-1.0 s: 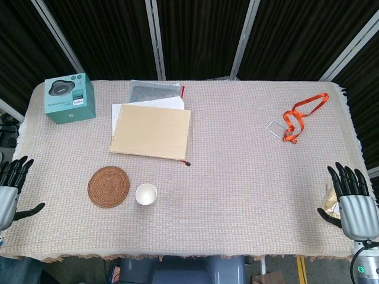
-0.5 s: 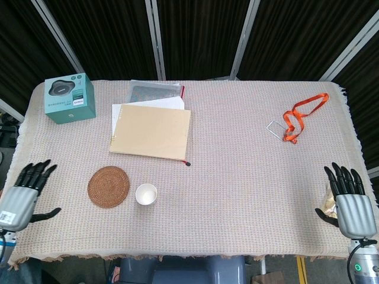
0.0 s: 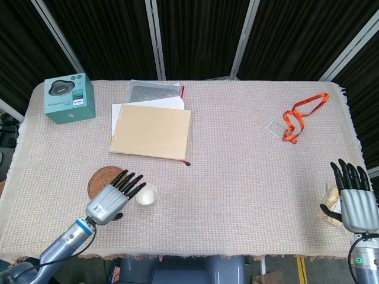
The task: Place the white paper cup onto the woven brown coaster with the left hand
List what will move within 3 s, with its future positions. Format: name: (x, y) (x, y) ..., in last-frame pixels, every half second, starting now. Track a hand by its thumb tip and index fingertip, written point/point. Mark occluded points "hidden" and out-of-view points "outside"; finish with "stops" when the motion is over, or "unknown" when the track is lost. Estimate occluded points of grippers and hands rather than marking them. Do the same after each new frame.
white paper cup: (146, 195) hidden (146, 195) (132, 178) (101, 181) (104, 183) (104, 182)
left robot hand: (123, 214)/(146, 183) (146, 208)/(168, 183) (144, 200)/(156, 184) (130, 186)/(139, 169) (99, 188)/(107, 170) (103, 193)/(113, 170) (95, 191)/(104, 158)
right robot hand: (320, 205)/(331, 163) (330, 203)/(344, 161) (331, 202)/(346, 160) (328, 203)/(342, 161) stops

